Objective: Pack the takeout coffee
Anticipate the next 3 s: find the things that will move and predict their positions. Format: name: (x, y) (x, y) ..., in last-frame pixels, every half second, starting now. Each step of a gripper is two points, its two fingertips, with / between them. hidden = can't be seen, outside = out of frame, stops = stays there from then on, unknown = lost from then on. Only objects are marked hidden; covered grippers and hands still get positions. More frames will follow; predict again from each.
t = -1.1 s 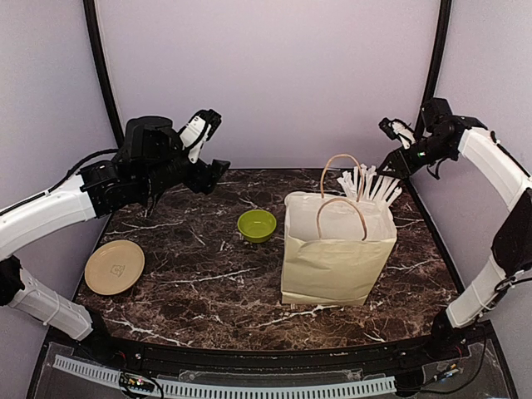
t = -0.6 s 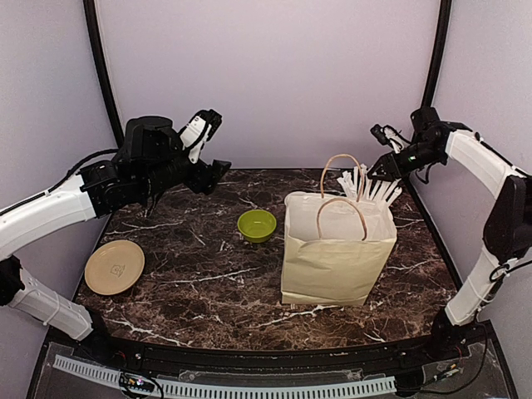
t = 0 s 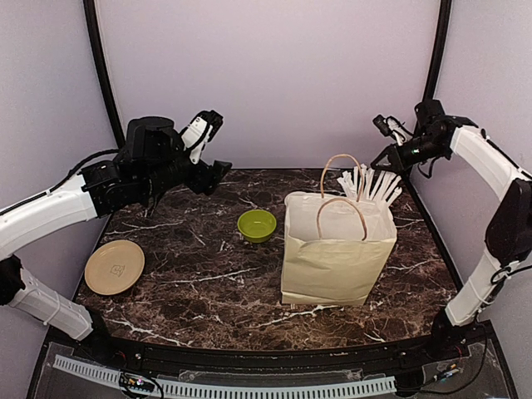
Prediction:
white wrapped straw: (366, 196) (372, 157) (379, 117) (356, 155) (353, 197) hidden (322, 233)
robot's right gripper: (373, 166)/(373, 166) (399, 110)/(399, 109) (419, 81)/(419, 81) (391, 109)/(391, 108) (376, 172)/(376, 172) (341, 201)/(340, 188) (348, 179)/(345, 147)

